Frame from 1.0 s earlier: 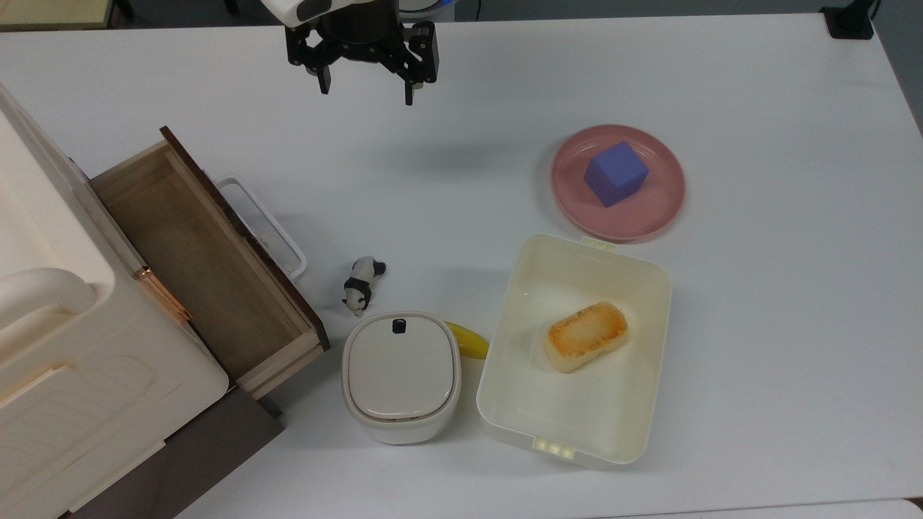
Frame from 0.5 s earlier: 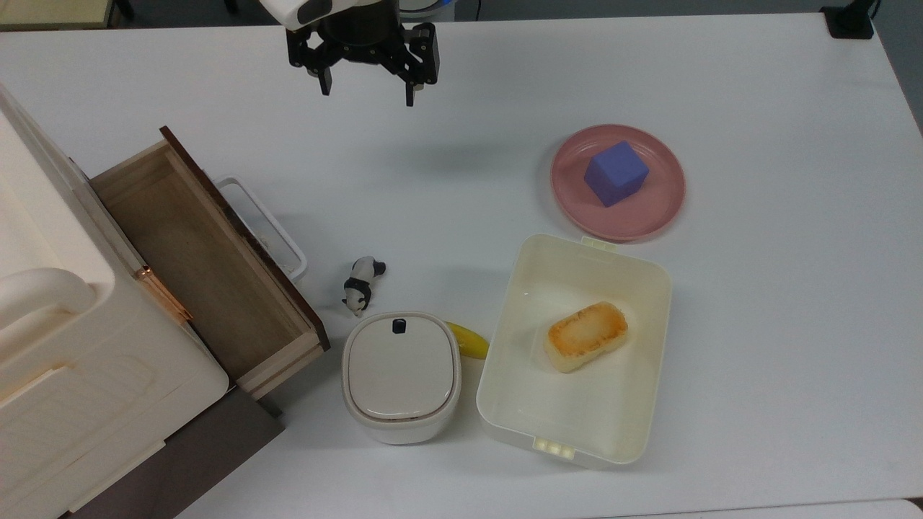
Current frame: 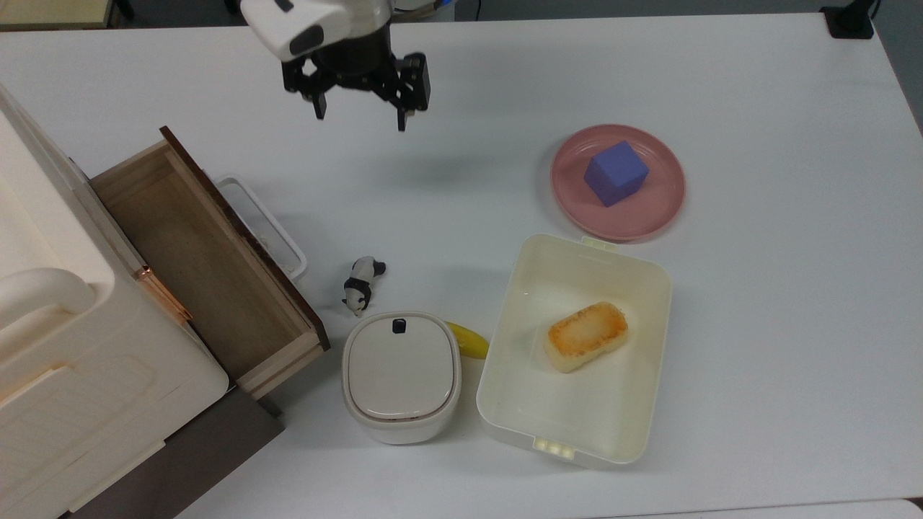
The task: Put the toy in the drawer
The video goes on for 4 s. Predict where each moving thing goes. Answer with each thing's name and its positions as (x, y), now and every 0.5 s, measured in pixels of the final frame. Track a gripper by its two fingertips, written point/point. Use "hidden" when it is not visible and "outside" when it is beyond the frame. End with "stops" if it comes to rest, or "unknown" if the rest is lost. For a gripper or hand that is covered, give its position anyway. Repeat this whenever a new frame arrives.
black and white toy panda: (362, 284) (362, 284) (362, 284) (370, 261) (392, 197) (249, 180) (197, 256) (194, 289) (195, 304)
gripper: (324, 113)/(399, 123) (333, 184)/(402, 193) (329, 241)/(390, 253) (345, 272)/(375, 281) (373, 202)/(401, 206) (235, 171)/(269, 175) (166, 224)/(211, 236) (214, 189)/(289, 206) (336, 104)/(412, 108)

